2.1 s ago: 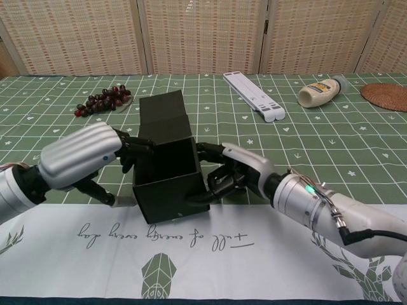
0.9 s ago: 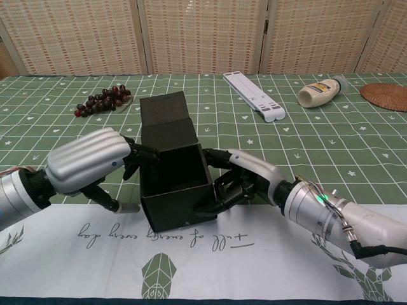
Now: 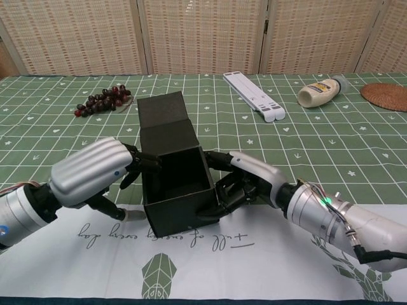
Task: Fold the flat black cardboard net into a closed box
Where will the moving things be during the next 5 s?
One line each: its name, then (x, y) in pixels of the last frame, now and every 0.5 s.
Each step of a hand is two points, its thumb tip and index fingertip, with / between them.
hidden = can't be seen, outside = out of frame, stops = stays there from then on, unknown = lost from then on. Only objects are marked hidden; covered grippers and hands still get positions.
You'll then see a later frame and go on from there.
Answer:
black cardboard box: (176, 169) (177, 170) (178, 172) (175, 172) (176, 173) (181, 164) (176, 150) (168, 146) (162, 151) (165, 155) (168, 157)
left robot hand: (145, 215)/(160, 168) (149, 217)/(165, 172) (153, 217)/(170, 177) (153, 221)/(174, 182) (155, 221)/(175, 184) (150, 214)/(168, 179) (138, 196)/(154, 161) (128, 187)/(154, 143) (122, 186)/(160, 122) (118, 185)/(157, 109) (112, 184)/(145, 102)
right robot hand: (197, 215)/(198, 157) (198, 216)/(200, 158) (199, 217)/(201, 159) (197, 217)/(198, 157) (198, 217)/(199, 158) (201, 206)/(204, 150) (200, 194)/(203, 142) (198, 186)/(199, 140) (195, 187)/(194, 143) (199, 190)/(197, 141) (214, 177)/(209, 120)

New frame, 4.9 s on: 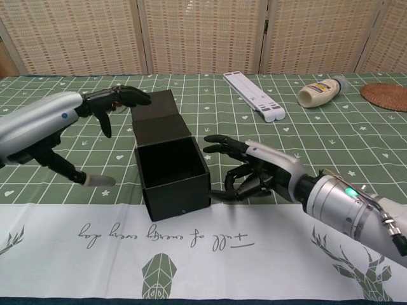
black cardboard box: (169, 157) (168, 157) (168, 157) (169, 157) (179, 157) (187, 154) (190, 152) (186, 140) (181, 125) (188, 130) (201, 134)
left robot hand: (115, 182)/(150, 102) (98, 191)/(123, 102) (105, 220)/(121, 150) (143, 210)/(141, 151) (167, 205)/(156, 150) (179, 199)/(165, 147) (182, 194)/(168, 148) (176, 185)/(162, 140) (161, 178)/(152, 124) (158, 194)/(156, 124) (169, 211)/(169, 142)
right robot hand: (209, 194)/(204, 139) (237, 109)/(228, 47) (265, 59)/(251, 16) (281, 55)/(264, 14) (292, 52)/(274, 14) (298, 53)/(280, 17) (300, 56)/(282, 22) (288, 79)/(275, 40) (255, 114)/(252, 68) (226, 121)/(221, 78) (208, 106)/(200, 70)

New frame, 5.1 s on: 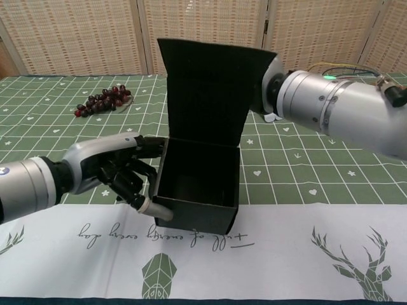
black cardboard box: (205, 135) (191, 167) (183, 163) (173, 165) (173, 169) (175, 172) (177, 172) (175, 167) stops
left robot hand: (172, 215)/(173, 147) (168, 199)/(161, 146) (162, 182)/(147, 134) (147, 178)/(144, 127) (127, 167)/(126, 106) (106, 151)/(104, 85) (100, 144)/(95, 81) (96, 141)/(90, 79) (93, 139)/(86, 78) (92, 139)/(85, 77) (91, 138)/(84, 75)
right robot hand: (203, 102)/(194, 69) (149, 120)/(149, 74) (152, 141)/(138, 82) (161, 157)/(134, 93) (176, 164)/(145, 112) (184, 168)/(156, 136) (198, 181)/(163, 139) (197, 178)/(164, 137) (194, 171)/(164, 139) (198, 175)/(165, 143) (198, 176)/(167, 145)

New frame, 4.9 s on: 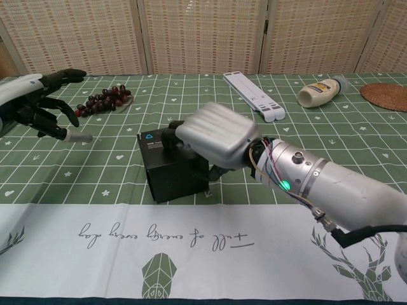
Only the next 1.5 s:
left robot hand: (92, 139)/(85, 77) (88, 135)/(82, 71) (55, 132)/(55, 59) outside
right robot hand: (198, 177)/(166, 145) (198, 172)/(170, 145) (255, 124)/(229, 101) outside

